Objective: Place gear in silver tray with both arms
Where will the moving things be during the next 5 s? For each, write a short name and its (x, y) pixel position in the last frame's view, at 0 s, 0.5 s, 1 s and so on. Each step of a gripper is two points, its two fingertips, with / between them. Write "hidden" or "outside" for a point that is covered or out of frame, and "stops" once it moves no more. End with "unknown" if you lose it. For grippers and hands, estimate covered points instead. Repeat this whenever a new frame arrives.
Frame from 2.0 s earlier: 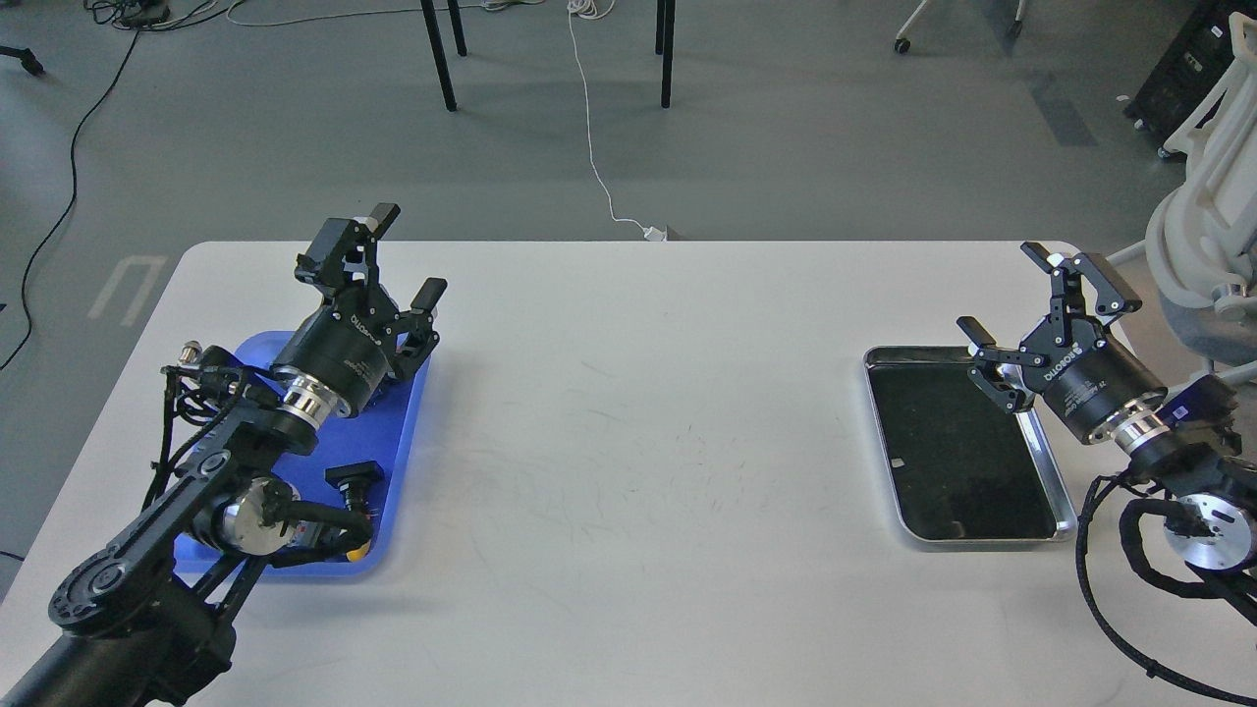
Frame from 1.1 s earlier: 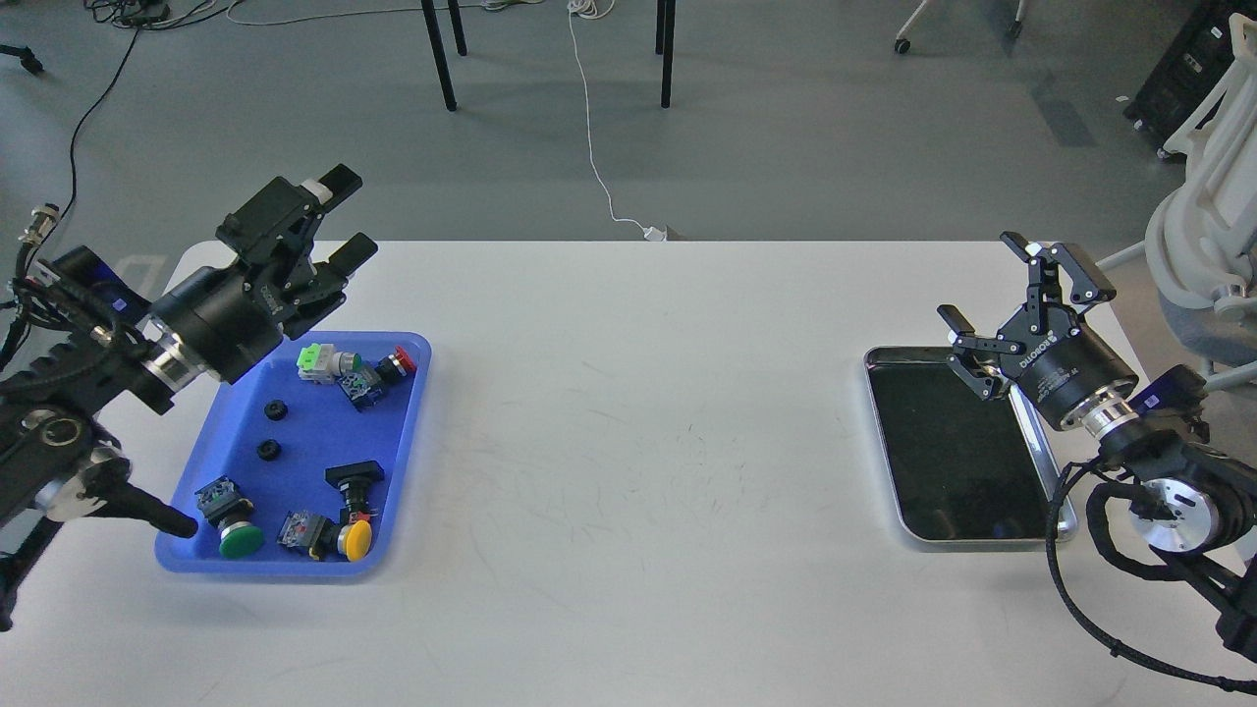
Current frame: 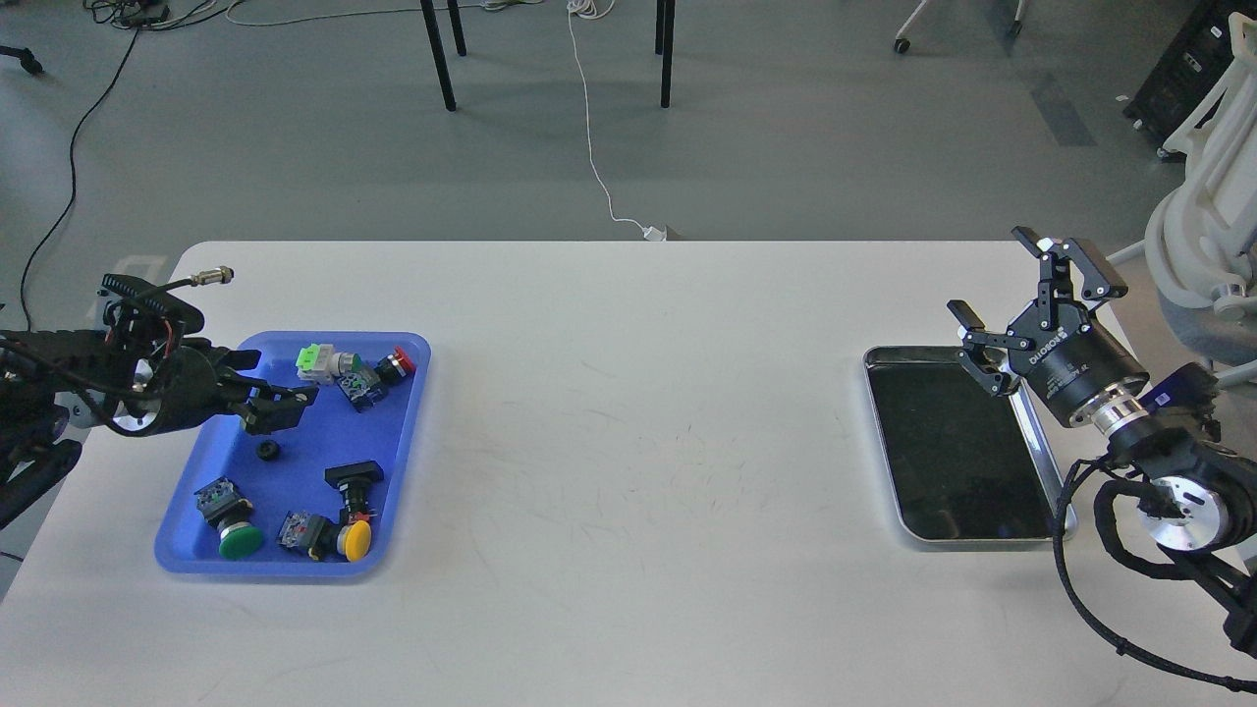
robot's left gripper: (316, 391)/(264, 361) (311, 403)/(263, 379) (305, 413)/(264, 393) (284, 420)/(273, 414) (299, 384)/(292, 380) (438, 287)/(431, 280) (677, 389)/(674, 379) (702, 445)/(699, 436) (685, 454)/(682, 444) (706, 486)/(704, 476) (698, 521)/(695, 506)
robot's right gripper: (1016, 231)/(955, 298) (1015, 233)/(955, 299) (1015, 233)/(954, 299) (1012, 238)/(952, 304) (1013, 237)/(952, 303) (1013, 238)/(953, 304) (1011, 235)/(951, 302) (981, 149)/(924, 224) (900, 90)/(859, 174) (879, 102)/(842, 185) (881, 109)/(845, 191)

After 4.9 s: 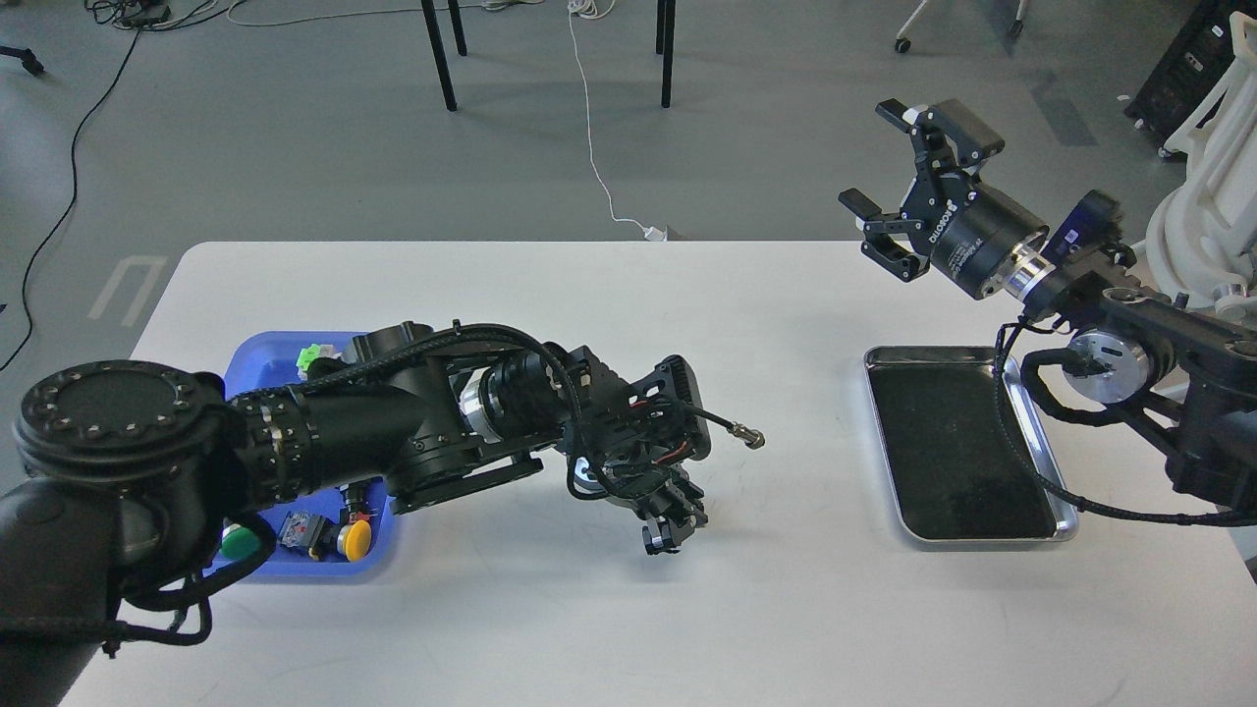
robot's left gripper: (699, 519)/(696, 505) (701, 543)/(686, 469) (779, 421)/(733, 370) (429, 191)/(447, 253) (312, 211)/(366, 271) (318, 206)/(373, 266) (329, 207)/(385, 267) (331, 202)/(387, 263) (333, 202)/(390, 263) (335, 203)/(392, 264) (347, 205)/(404, 266)
robot's right gripper: (880, 109)/(844, 190) (888, 111)/(852, 193) (944, 143)/(906, 224) (848, 286)/(874, 333) (693, 447)/(738, 404) (681, 521)/(706, 465) (674, 536)/(693, 491) (694, 524)/(701, 505) (693, 515)/(699, 499) (778, 402)/(786, 388) (976, 406)/(988, 394)

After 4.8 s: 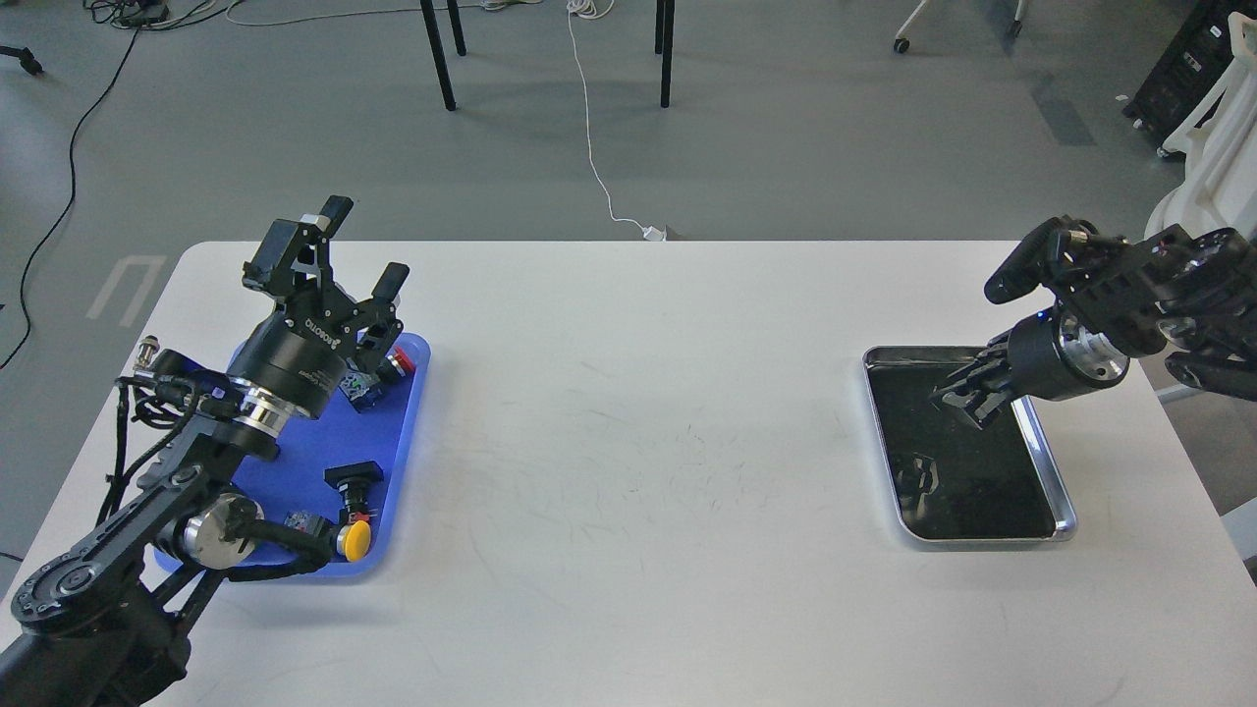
robot's left gripper: (341, 203)/(397, 264) (349, 206)/(406, 266) (346, 203)/(403, 264) (361, 203)/(413, 265) (483, 313)/(449, 319) (301, 428)/(250, 384) (298, 451)/(260, 421) (292, 452)/(271, 436) (280, 452)/(274, 447) (333, 351)/(326, 343) (480, 328)/(475, 319)
robot's right gripper: (934, 397)/(945, 385) (968, 404)/(980, 393) (940, 422)/(978, 390) (878, 286)/(933, 287) (888, 236)/(865, 300) (908, 220)/(863, 286) (911, 222)/(866, 288) (908, 221)/(862, 287) (884, 202)/(839, 269) (892, 165)/(845, 234) (903, 142)/(854, 213)

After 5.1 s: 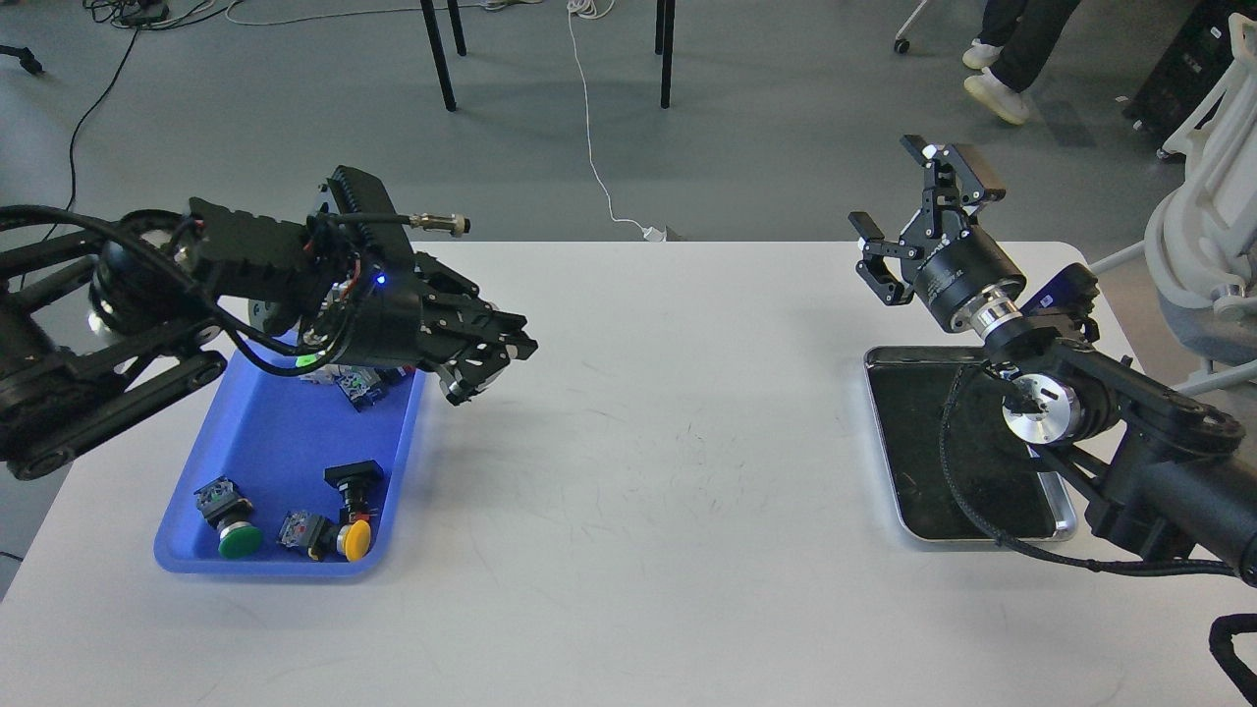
robot's left gripper: (535, 346)/(531, 336) (753, 426)/(750, 413) (817, 502)/(814, 488) (748, 482)/(744, 470) (692, 489)/(687, 473) (705, 506)/(683, 438) (799, 409)/(754, 347) (626, 88)/(603, 141) (306, 27)/(371, 106) (300, 20)/(369, 100) (302, 13)/(372, 94)
robot's right gripper: (906, 139)/(856, 210) (896, 99)/(846, 173) outside/(813, 85) outside/(794, 82) (837, 10)/(797, 96) (851, 6)/(809, 92) outside/(873, 79) (931, 56)/(887, 141) (741, 207)/(781, 241) (692, 420)/(735, 367) (683, 480)/(709, 426)

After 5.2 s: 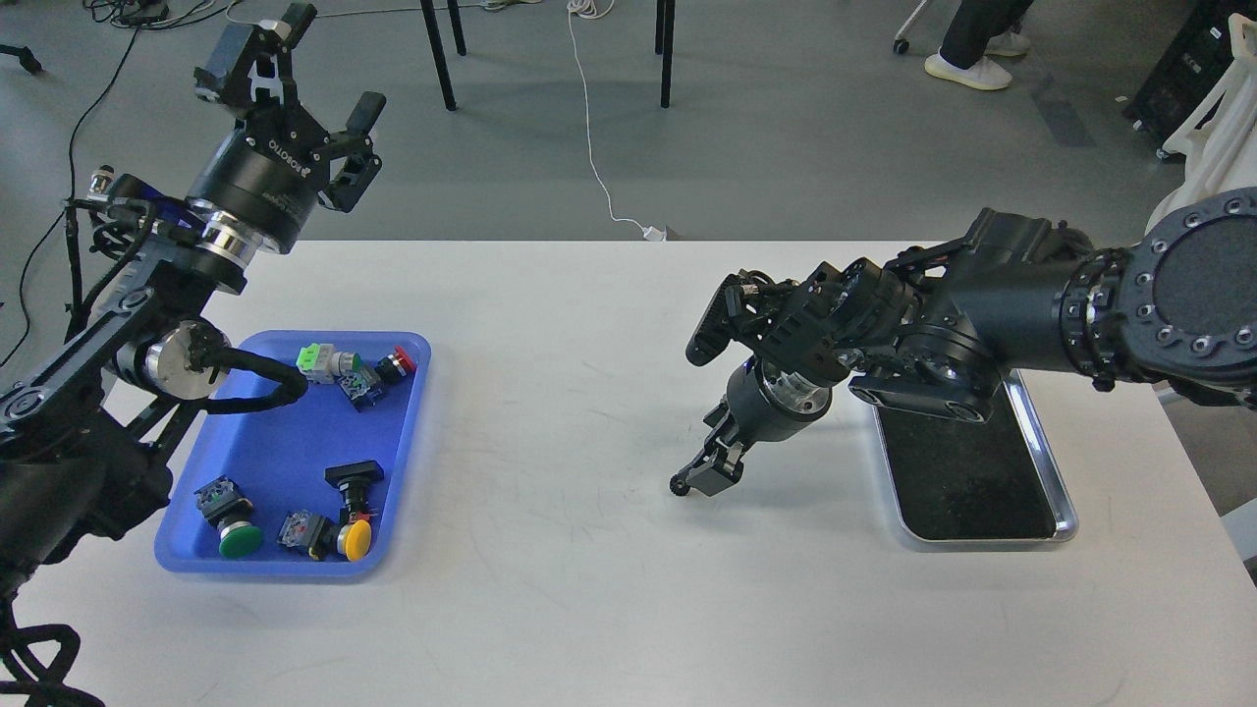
small black gear: (680, 485) (680, 485) hidden hidden hidden hidden hidden hidden hidden (964, 464) (964, 464)
robot's left gripper: (303, 13)/(373, 94) (305, 13)/(374, 94) (307, 16)/(376, 97) (303, 15)/(372, 96) (306, 16)/(375, 97) (321, 22)/(389, 103) (331, 26)/(396, 106) (344, 34)/(407, 114) (349, 37)/(411, 117) (346, 35)/(409, 115) (368, 47)/(433, 124)
robot's right gripper: (691, 480)/(713, 433) (685, 490)/(707, 442) (669, 500)/(686, 460) (676, 497)/(685, 475) (678, 490)/(683, 479) (665, 472)/(669, 461) (845, 394)/(851, 384) (979, 459)/(988, 448) (953, 479)/(989, 436) (861, 322)/(915, 308) (866, 32)/(835, 120)

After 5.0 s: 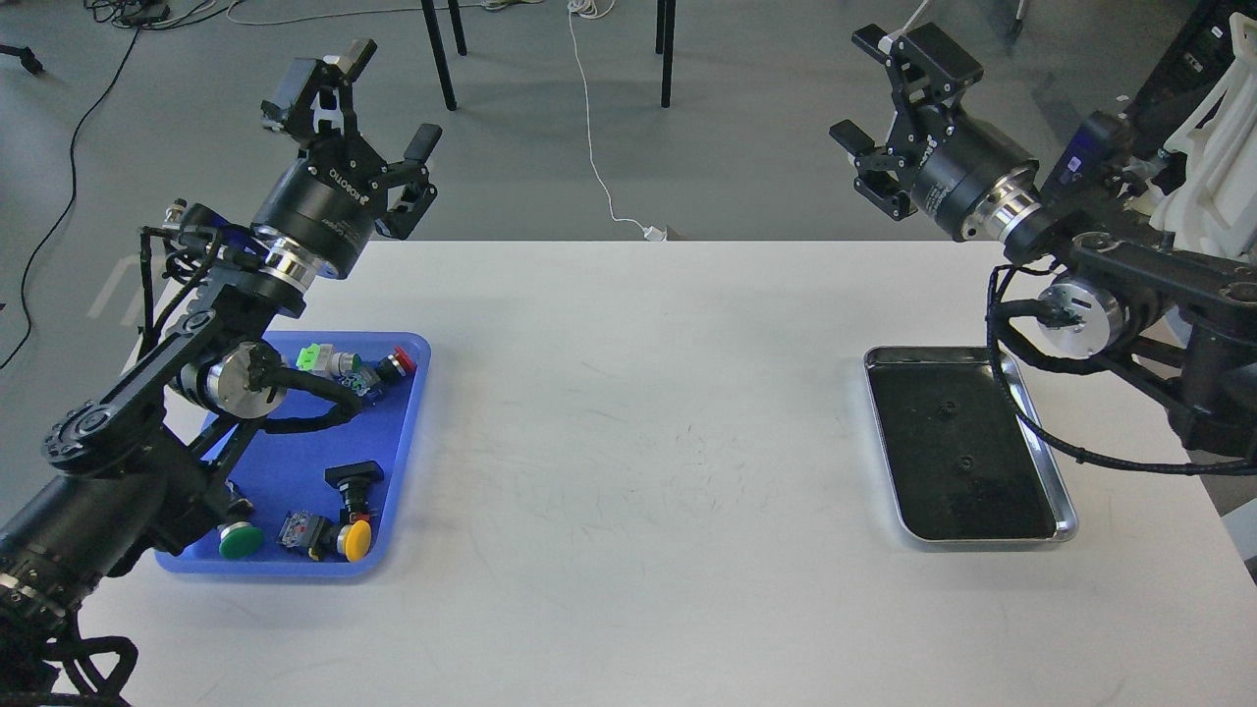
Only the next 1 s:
robot's left gripper: (368, 47)/(433, 124) (379, 101)/(446, 169) (403, 107)/(469, 174)
robot's right gripper: (868, 31)/(836, 119) (903, 43)/(854, 125) outside/(905, 55)

